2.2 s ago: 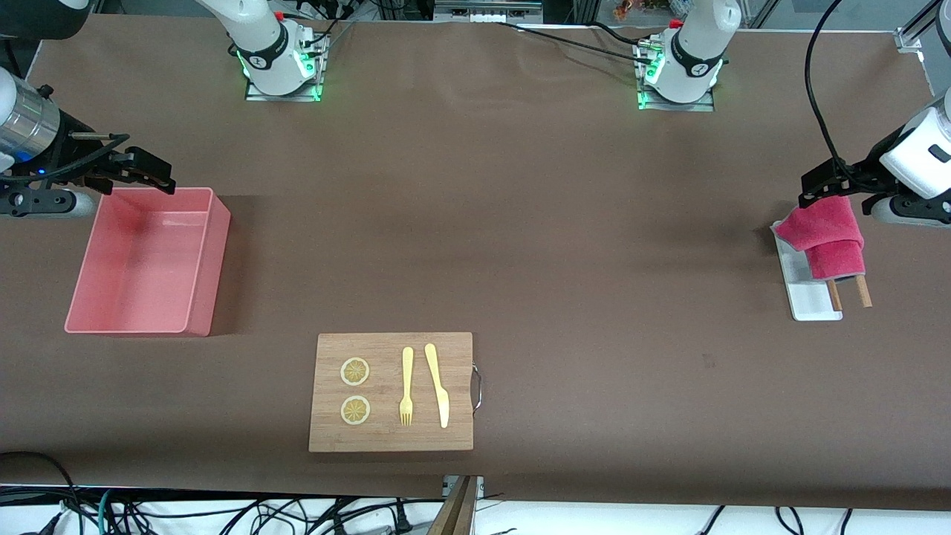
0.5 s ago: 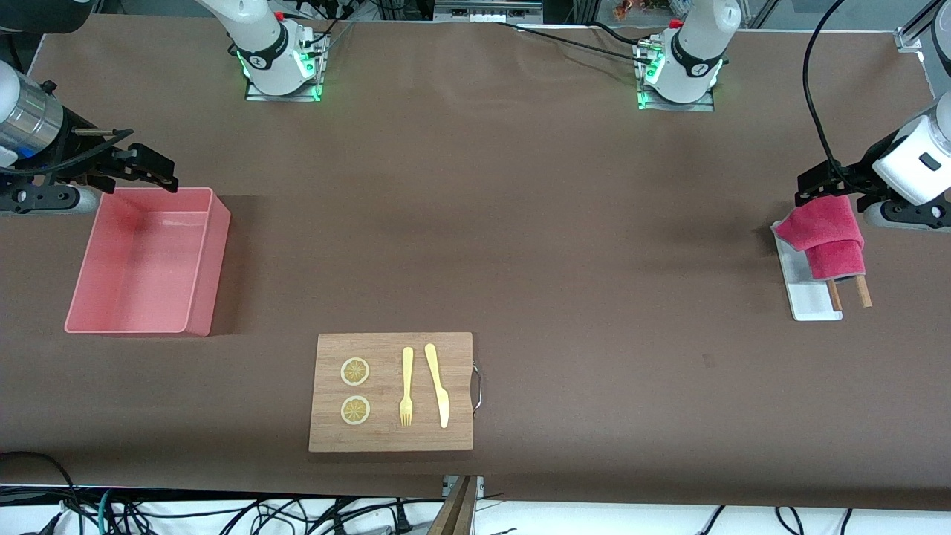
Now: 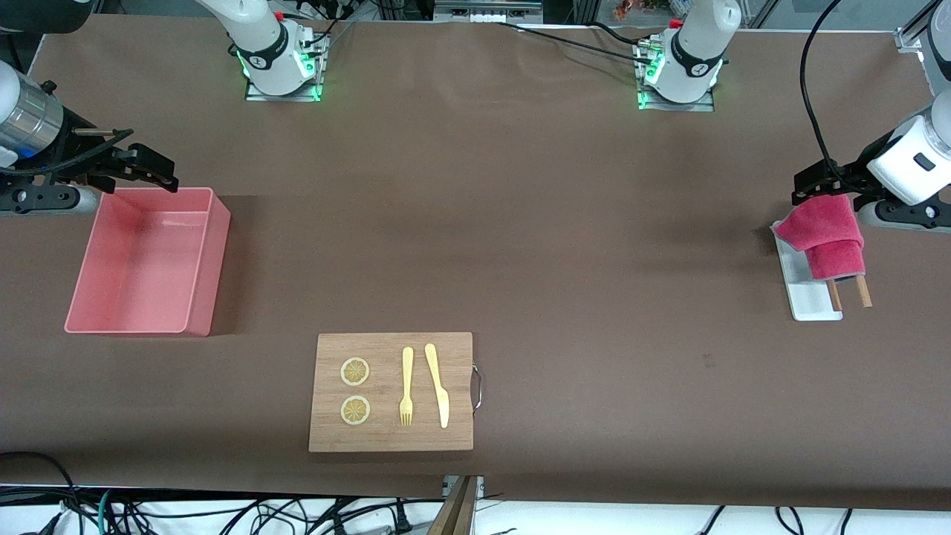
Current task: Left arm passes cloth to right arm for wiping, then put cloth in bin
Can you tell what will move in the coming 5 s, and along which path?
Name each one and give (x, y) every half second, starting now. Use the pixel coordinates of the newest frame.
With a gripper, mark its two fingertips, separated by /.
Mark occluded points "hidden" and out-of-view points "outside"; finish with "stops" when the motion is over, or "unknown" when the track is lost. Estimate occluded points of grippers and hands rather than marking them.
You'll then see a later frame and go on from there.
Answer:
pink cloth: (826, 236) (826, 236) (826, 236) (826, 236) (826, 236) (826, 236) (825, 238) (803, 248) (747, 251) (667, 238) (576, 218)
robot's left gripper: (795, 200)/(853, 205) (800, 178)/(854, 198) (781, 205)/(812, 240) (766, 221)/(789, 256) (771, 223)/(793, 257) (784, 224)/(798, 253) (797, 235)/(799, 238) (803, 235)/(804, 236) (756, 227)/(756, 228) (679, 217)/(679, 218) (575, 194)/(576, 195)
robot's right gripper: (115, 188)/(173, 187) (115, 188)/(173, 187) (116, 188)/(173, 187) (116, 188)/(173, 187) (115, 188)/(173, 187) (115, 188)/(173, 187) (114, 188)/(171, 187) (107, 182)/(165, 181) (86, 142)/(149, 137) (91, 144)/(152, 125) (148, 171)/(194, 136)

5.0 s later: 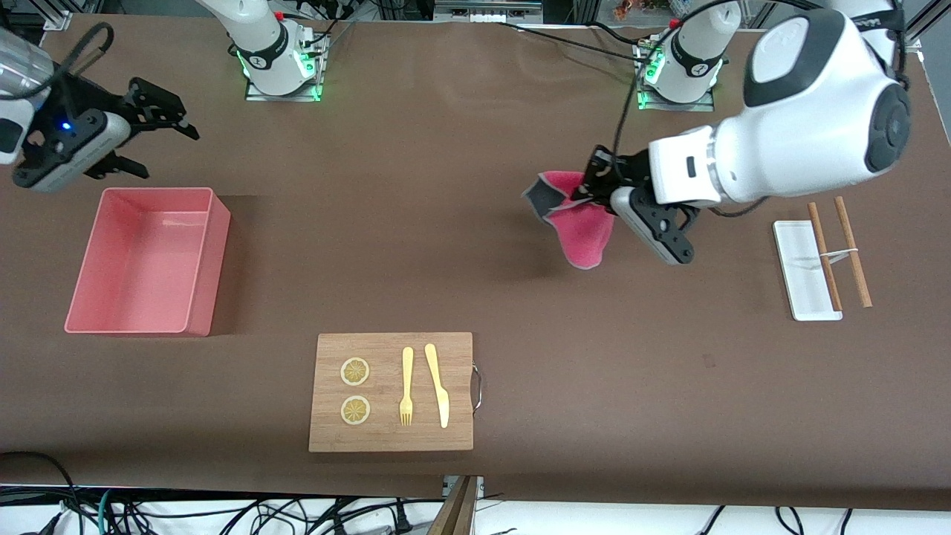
pink cloth: (574, 217) (493, 209) (424, 186) (409, 183) (408, 184) (414, 185) (419, 186) (409, 187) (368, 188) (294, 198) (265, 217)
robot's left gripper: (572, 194)/(573, 195) (471, 180)/(472, 181) (387, 156)/(389, 157) (362, 155)/(363, 156) (363, 158)/(364, 159) (364, 159)/(365, 159) (364, 160)/(365, 160) (359, 158)/(373, 165) (373, 153)/(422, 176) (489, 176)/(543, 190) (598, 213)/(655, 215)
robot's right gripper: (150, 172)/(195, 136) (242, 199)/(264, 151) (316, 208)/(325, 152) (362, 199)/(367, 142) (376, 199)/(376, 145) (389, 188)/(390, 142) (398, 170)/(398, 166) (397, 166)/(397, 165) (357, 163)/(357, 162) (282, 171)/(283, 170) (242, 186)/(243, 186)

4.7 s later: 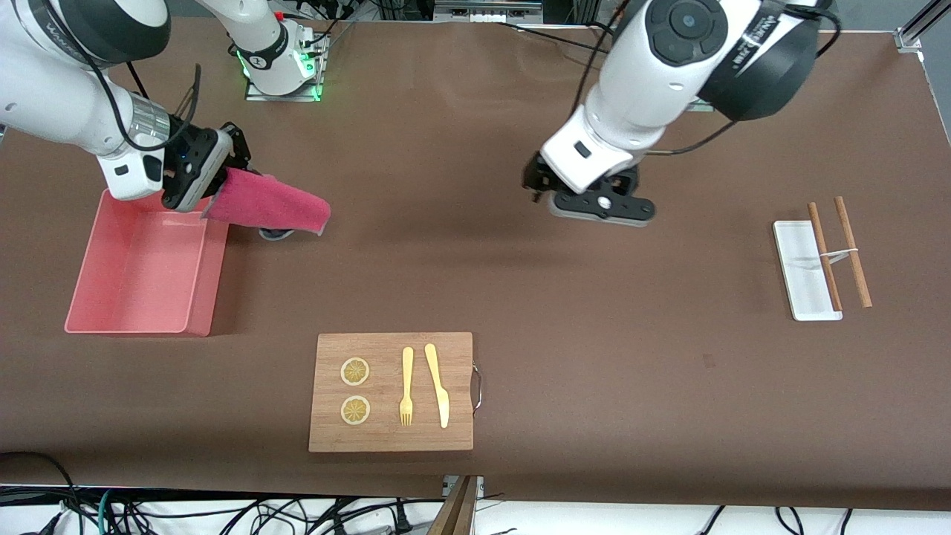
pink cloth: (269, 205) (264, 227) (274, 259) (291, 269) (309, 280) (379, 265) (450, 254) (464, 263) (421, 282) (350, 290) (277, 287)
robot's left gripper: (534, 195)/(589, 203) (648, 214)/(707, 222) (780, 197)/(844, 205) (789, 191)/(852, 198) stops
robot's right gripper: (257, 178)/(258, 177) (241, 193)/(242, 193) (247, 228)/(248, 228) (270, 264)/(270, 264) (315, 265)/(316, 265) (384, 247)/(385, 248) (462, 225)/(462, 225) (476, 228)/(476, 228) (401, 259)/(402, 259) (307, 277)/(308, 277) (245, 270)/(246, 270)

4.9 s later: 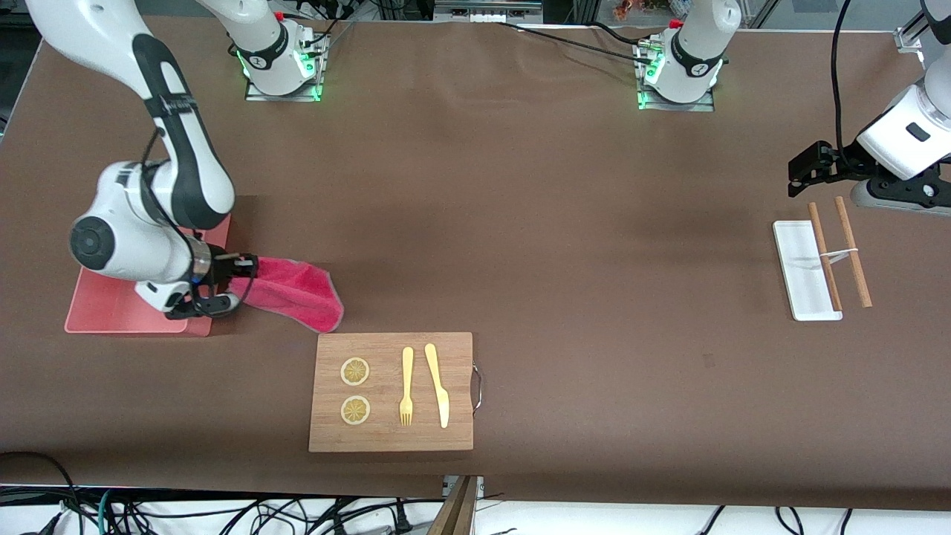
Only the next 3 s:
pink cloth: (288, 291) (198, 253) (111, 216) (151, 248) (177, 269) stops
robot's right gripper: (253, 274)/(254, 274) (169, 234)/(170, 234) (87, 184)/(88, 184) (80, 184)/(98, 181) (59, 186)/(112, 176) (97, 171)/(155, 165) (100, 160)/(159, 153)

